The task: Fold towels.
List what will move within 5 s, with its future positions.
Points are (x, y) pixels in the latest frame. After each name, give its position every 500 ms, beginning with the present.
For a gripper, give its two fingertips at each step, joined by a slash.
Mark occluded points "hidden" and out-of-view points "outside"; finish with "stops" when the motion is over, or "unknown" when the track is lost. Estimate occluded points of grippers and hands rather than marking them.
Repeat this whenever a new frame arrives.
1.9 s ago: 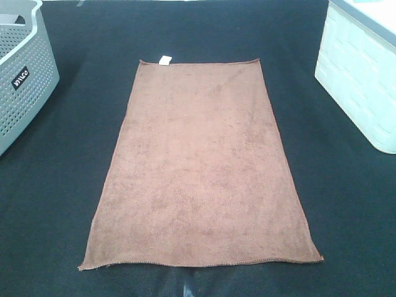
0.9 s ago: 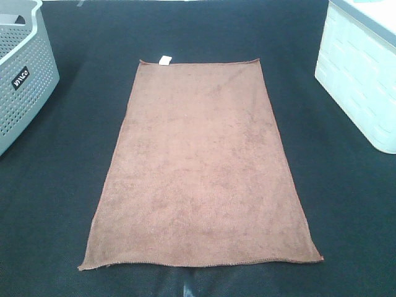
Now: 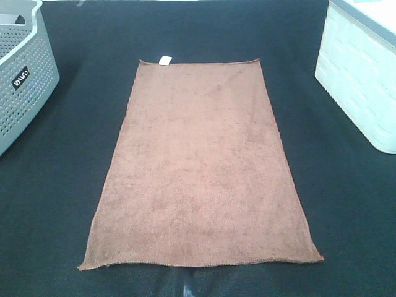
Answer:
left gripper: outside outside outside outside outside outside (60, 196)/(28, 216) (88, 211)/(59, 229) (119, 213)/(91, 229) (127, 211)/(102, 224) (123, 210)/(108, 219)
right gripper: outside outside outside outside outside (353, 220)/(395, 238) (312, 212)/(362, 228) (287, 222)/(331, 238) (277, 218)/(314, 234) (277, 221)/(304, 232) (281, 218)/(297, 226)

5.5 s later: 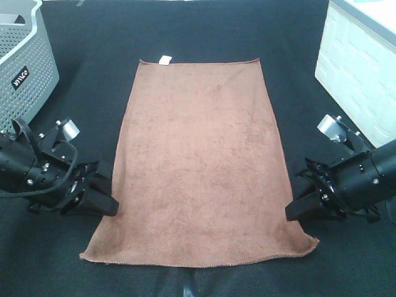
brown towel: (200, 171) (197, 178) (195, 193) (195, 193) (196, 172) (194, 137) (193, 120) (192, 115) stops
left gripper: (117, 210)/(114, 214) (94, 232)/(91, 237) (76, 258)/(73, 264) (74, 244)/(71, 250) (87, 191)/(84, 196) (113, 109)/(110, 113) (124, 70)/(122, 74) (129, 68)/(122, 73) (134, 76)/(118, 82) (138, 83)/(114, 90) (127, 89)/(98, 101)
right gripper: (287, 213)/(290, 218) (293, 228)/(296, 233) (308, 250)/(312, 256) (318, 238)/(321, 244) (313, 185)/(316, 190) (283, 102)/(286, 106) (266, 66)/(269, 70) (261, 64)/(268, 68) (259, 72)/(274, 77) (256, 79)/(280, 86) (266, 83)/(292, 93)

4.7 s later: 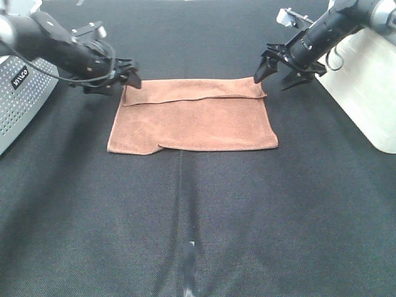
brown towel: (192, 116) (192, 116) (192, 116) (193, 116) (193, 116) (194, 116) (193, 123) (193, 133) (192, 126) (191, 109) (192, 111)
left gripper: (140, 85)/(113, 93) (122, 100)/(92, 111) (116, 120)/(84, 133) (117, 131)/(89, 142) (121, 137)/(105, 143) (125, 142)/(120, 144) (119, 148)/(116, 150) (111, 150)/(107, 152) (110, 132)/(106, 134) (113, 99)/(110, 101) (121, 100)/(118, 102)
right gripper: (256, 82)/(282, 89) (268, 81)/(294, 91) (272, 102)/(300, 112) (272, 122)/(296, 131) (267, 128)/(281, 133) (262, 133)/(266, 135) (267, 141)/(269, 144) (271, 153)/(274, 156) (270, 136)/(272, 139) (264, 97)/(267, 100) (260, 105)/(264, 107)

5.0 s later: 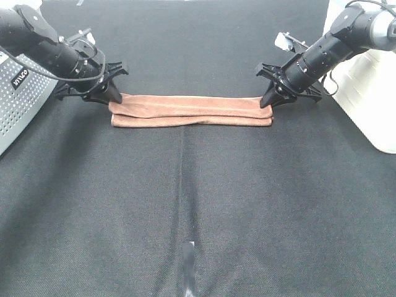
brown towel: (192, 111) (192, 111) (192, 111) (191, 111) (177, 110) (171, 101) (189, 102) (198, 107) stops
left gripper: (121, 100)/(118, 102) (129, 93)/(98, 104) (141, 104)/(111, 116) (130, 111)/(126, 114) (112, 98)/(108, 101) (129, 61)/(123, 64) (191, 71)/(186, 74) (226, 68)/(200, 89) (194, 19)/(161, 39) (180, 14)/(148, 34) (170, 15)/(140, 35)
right gripper: (260, 105)/(264, 107) (251, 95)/(281, 106) (251, 95)/(283, 106) (251, 95)/(283, 106) (251, 95)/(283, 106) (251, 95)/(283, 106) (251, 96)/(283, 108) (251, 97)/(283, 109) (231, 60)/(261, 80) (215, 70)/(243, 89) (200, 88)/(225, 104)

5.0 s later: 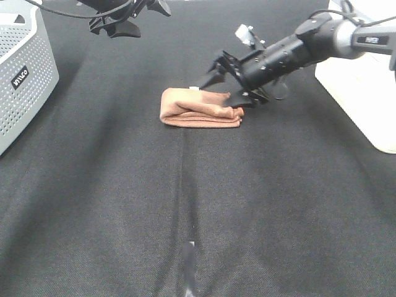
left gripper: (170, 15)/(140, 35) (163, 20)/(131, 37) (140, 17)/(103, 25) outside outside outside outside outside outside outside outside
right gripper: (200, 88)/(225, 104) (224, 82)/(251, 97) (250, 59)/(284, 71) (287, 37)/(330, 42) outside outside outside outside outside outside outside

